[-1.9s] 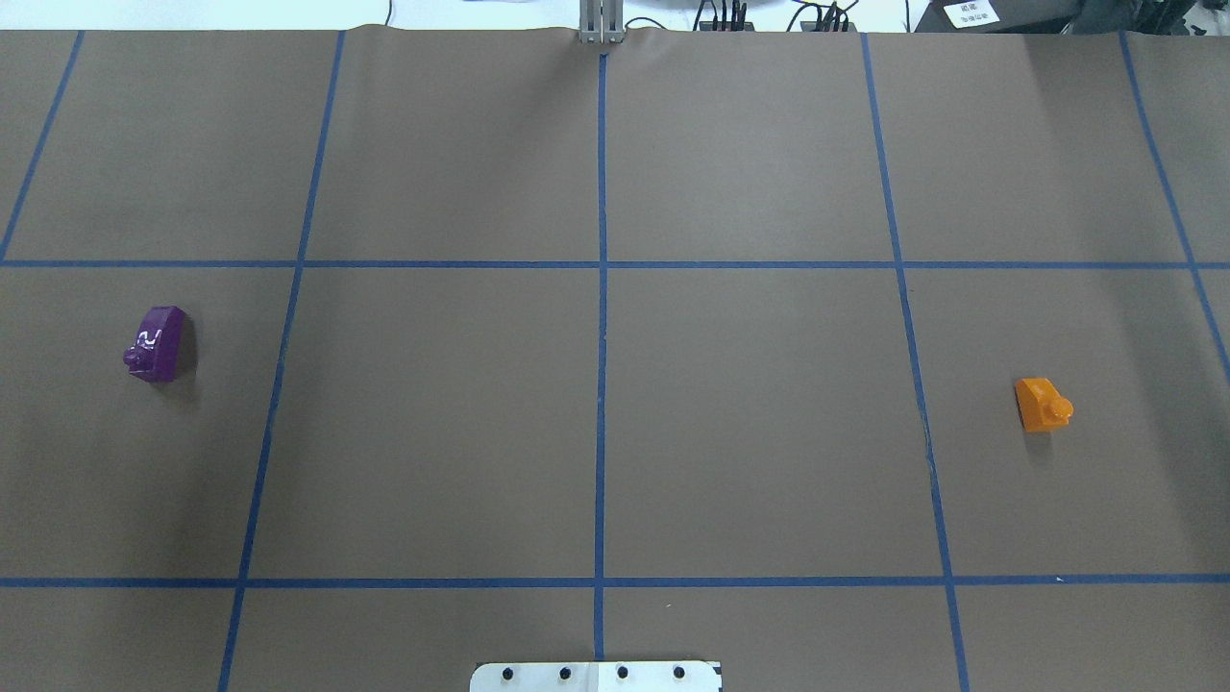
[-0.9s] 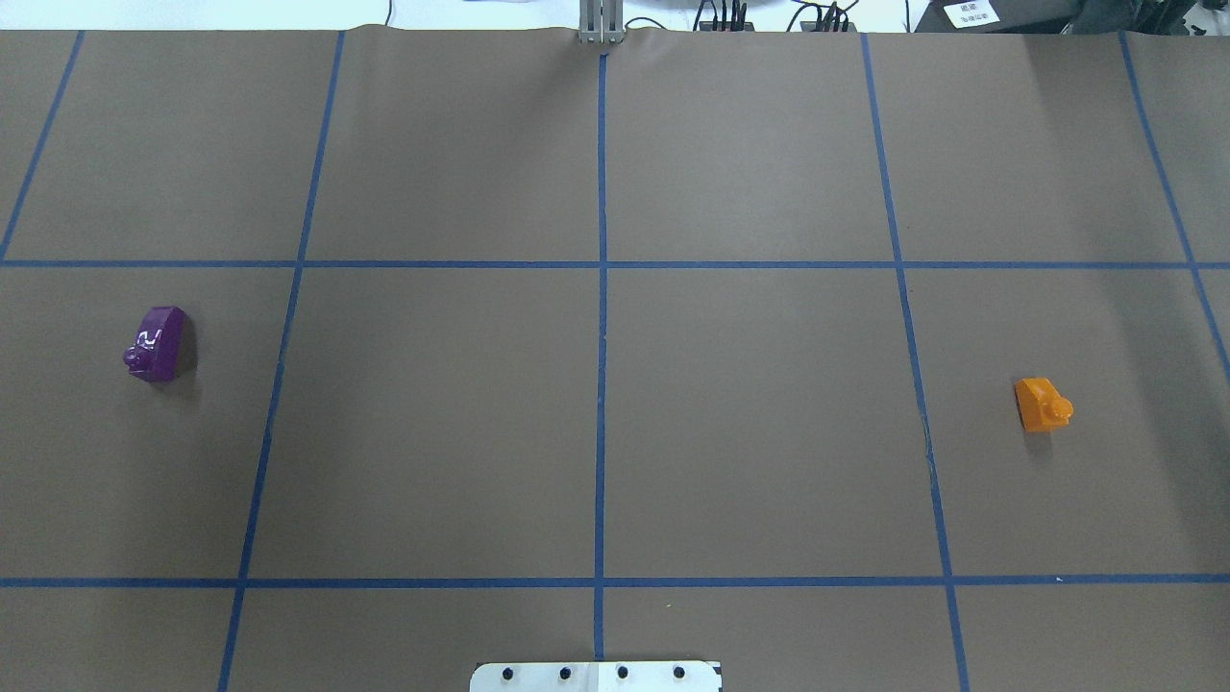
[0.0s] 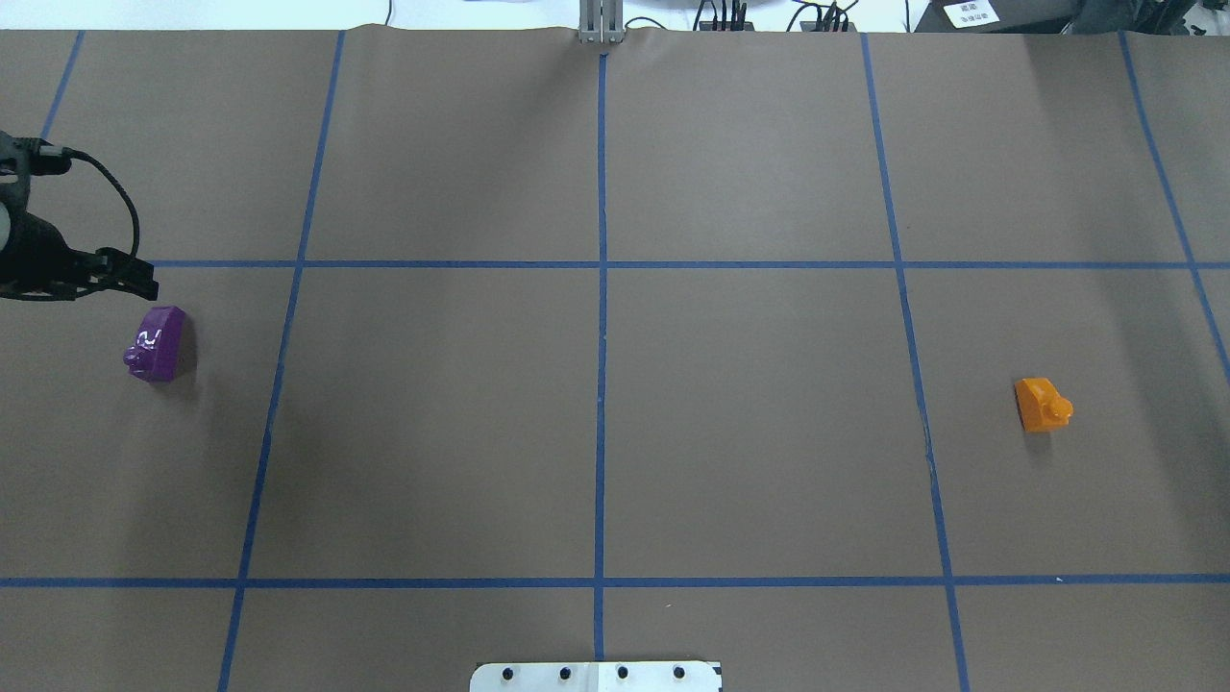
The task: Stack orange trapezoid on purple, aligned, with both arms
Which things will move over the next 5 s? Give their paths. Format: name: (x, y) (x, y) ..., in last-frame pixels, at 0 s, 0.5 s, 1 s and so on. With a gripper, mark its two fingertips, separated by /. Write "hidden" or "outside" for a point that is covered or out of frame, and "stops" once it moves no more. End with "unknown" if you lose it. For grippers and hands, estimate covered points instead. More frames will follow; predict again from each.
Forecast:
purple trapezoid block: (158, 344) (158, 344) (158, 344) (158, 344) (158, 344) (177, 335) (255, 313) (405, 299) (510, 288) (587, 278) (600, 291)
robot's left gripper: (80, 292)/(156, 293) (104, 313)/(176, 316) (118, 325)/(187, 329) (116, 334)/(186, 339) (119, 347)/(183, 352) (153, 348)/(179, 349) (243, 322)/(267, 326) (385, 302)/(408, 311) (542, 284)/(564, 294) (570, 281)/(593, 291) (581, 297)/(604, 307)

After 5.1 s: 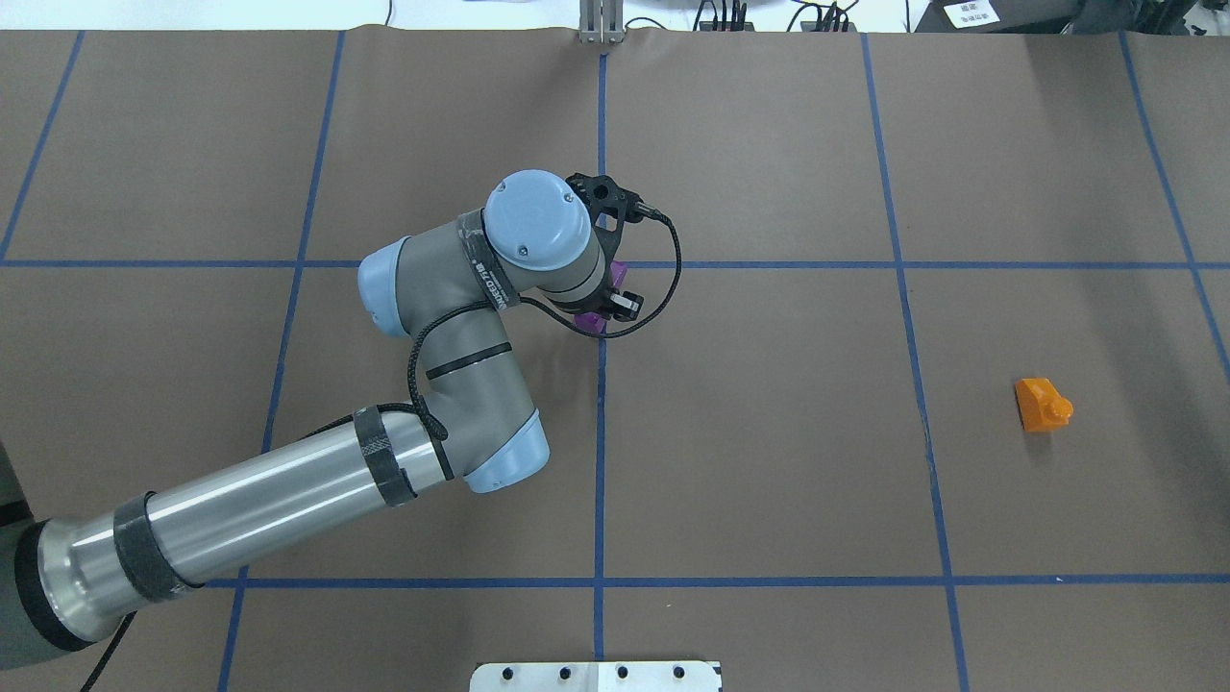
robot's left gripper: (584, 299)/(607, 308) (591, 300)/(617, 309) (574, 273)/(638, 293) (554, 202)/(626, 217) (486, 160)/(564, 175) (446, 162)/(524, 178) (441, 164)/(518, 180) stops
robot's right gripper: outside outside outside outside (1108, 310)/(1178, 311) (1039, 369)/(1108, 369) (1011, 395)/(1079, 392) (1004, 399)/(1071, 397) (1009, 407)/(1065, 405) (1013, 411)/(1055, 410) (998, 396)/(1023, 395)

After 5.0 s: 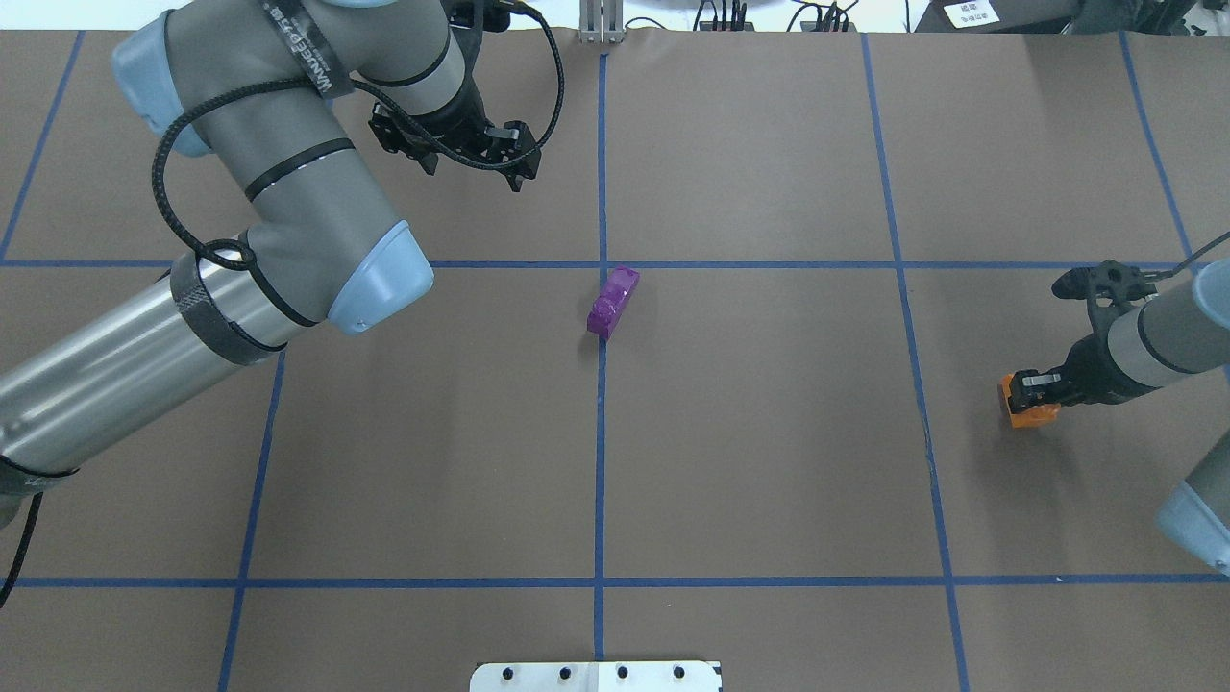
orange trapezoid block: (1028, 398) (914, 308) (711, 206) (636, 245) (598, 271) (598, 283) (602, 287) (603, 290) stops
robot's left gripper: (437, 166)/(514, 182) (416, 161)/(493, 178) (323, 148)/(397, 170) (152, 123)/(223, 154) (92, 121)/(161, 156) (88, 127)/(157, 161) stops
robot's right gripper: (998, 395)/(1022, 394) (856, 277)/(883, 278) (687, 208)/(716, 215) (601, 249)/(625, 262) (584, 273)/(606, 288) (586, 283)/(609, 297) (590, 284)/(612, 298) (592, 288)/(614, 302) (593, 293)/(615, 306) stops

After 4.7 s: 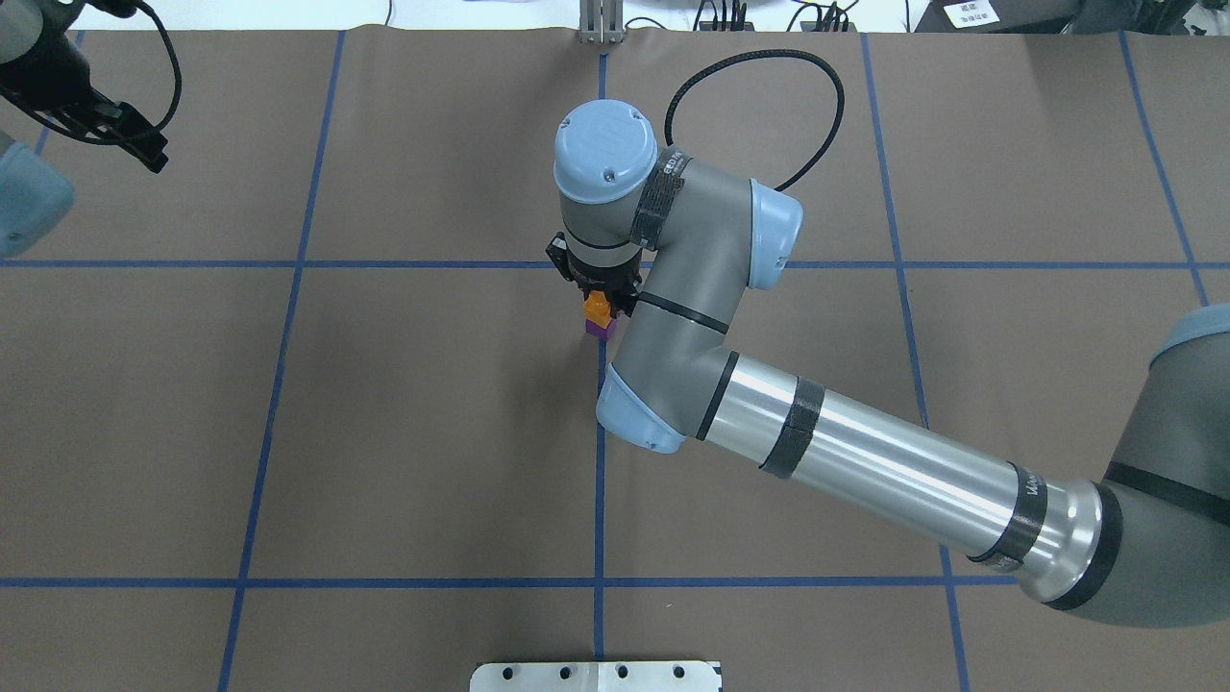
robot's left gripper: (89, 131)/(158, 164) (89, 131)/(159, 165) (89, 132)/(159, 165) (89, 132)/(159, 166) (89, 132)/(159, 166) (88, 131)/(158, 165) (32, 126)/(99, 160) outside outside outside outside
robot's right gripper: (593, 299)/(615, 312) (594, 300)/(616, 312) (593, 299)/(616, 311) (594, 302)/(617, 314) (585, 296)/(623, 316) (567, 262)/(631, 296) (710, 222)/(785, 248) (1041, 218)/(1118, 218) (1228, 256)/outside outside outside

